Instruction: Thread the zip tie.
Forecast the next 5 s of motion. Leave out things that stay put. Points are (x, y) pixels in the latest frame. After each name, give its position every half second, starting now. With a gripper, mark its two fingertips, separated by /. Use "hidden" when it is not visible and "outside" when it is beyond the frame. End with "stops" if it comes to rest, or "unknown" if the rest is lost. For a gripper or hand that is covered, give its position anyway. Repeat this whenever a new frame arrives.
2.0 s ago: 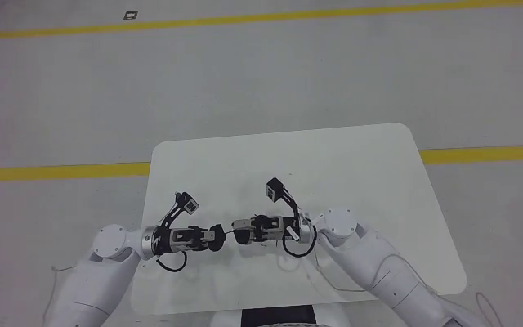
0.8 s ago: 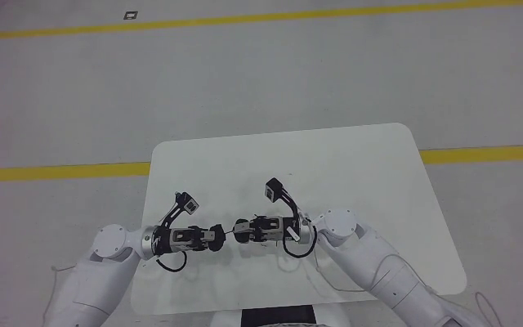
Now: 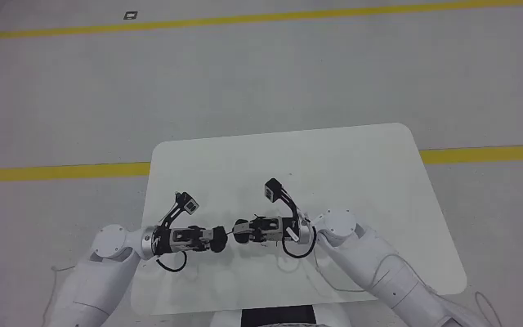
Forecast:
black zip tie: (229, 233) (229, 229) (229, 223) (227, 224) (228, 222) (228, 226) (228, 229) (226, 230) stops
robot's left gripper: (227, 237)/(224, 234) (226, 242)/(217, 230) (224, 243)/(212, 229) (227, 242)/(215, 226) (227, 241)/(214, 226) (226, 241)/(214, 226) (229, 238)/(226, 233) stops
robot's right gripper: (232, 230)/(232, 230) (233, 226)/(233, 226) (234, 221)/(234, 221) (231, 222)/(231, 222) (232, 220)/(232, 220) (230, 223)/(230, 223) (232, 227)/(232, 227) (231, 229)/(231, 230) stops

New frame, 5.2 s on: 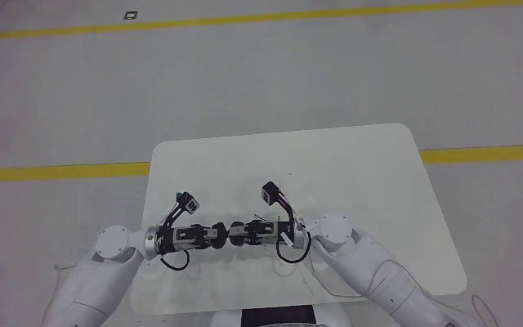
black zip tie: (223, 232) (215, 231) (207, 229) (201, 229) (200, 233) (195, 231) stops
robot's left gripper: (228, 233)/(227, 233) (224, 232)/(224, 232) (216, 229)/(216, 229) (209, 226)/(209, 226) (209, 232)/(209, 232) (205, 228)/(205, 228) stops
robot's right gripper: (228, 232)/(228, 232) (233, 222)/(236, 232) (245, 217)/(248, 237) (245, 217)/(248, 237) (245, 217)/(248, 237) (245, 217)/(248, 237) (245, 217)/(248, 237) (236, 226)/(255, 236) (225, 249)/(261, 238) (227, 247)/(264, 232) (235, 245)/(273, 217)

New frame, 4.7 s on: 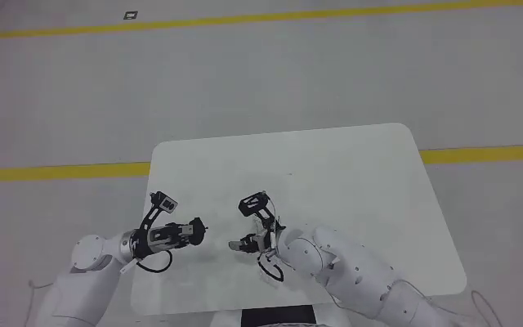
robot's right gripper: (228, 246)/(266, 225) (236, 247)/(273, 217) (242, 245)/(276, 212) (244, 235)/(271, 208) (247, 236)/(278, 204) (258, 224)/(266, 215) (260, 224)/(267, 216) (260, 222)/(268, 212) (259, 222)/(268, 210) (258, 221)/(265, 212) (260, 217)/(261, 215)

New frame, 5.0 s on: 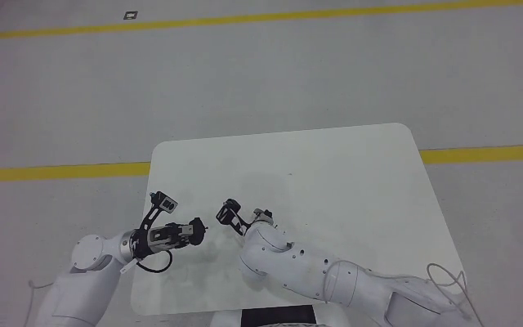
black zip tie: (265, 219) (265, 219) (265, 218) hidden hidden hidden (243, 209) (231, 209) (218, 209) (212, 214) (208, 217)
robot's right gripper: (260, 217)/(261, 215) (260, 216)/(260, 215) (259, 215)/(259, 215) (261, 213)/(261, 212) (264, 216)/(265, 216) (252, 202)/(252, 202) (243, 207)/(244, 206) (225, 203)/(225, 202) (218, 207)/(218, 206) (212, 212)/(212, 211) (208, 215)/(208, 215)

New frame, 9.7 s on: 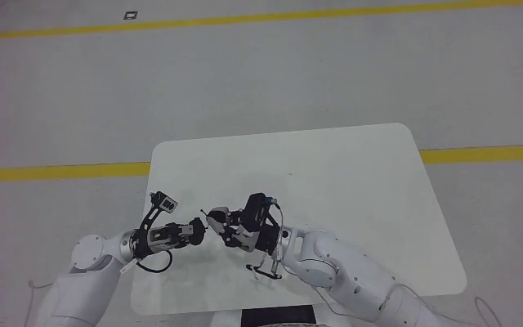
robot's right gripper: (207, 217)/(207, 216) (205, 220)/(205, 219) (207, 224)/(207, 223) (208, 221)/(208, 220) (207, 223)/(207, 223) (214, 240)/(236, 203) (217, 247)/(243, 202) (222, 242)/(243, 212) (229, 228)/(238, 219) (237, 218)/(228, 234) (237, 215)/(220, 241)

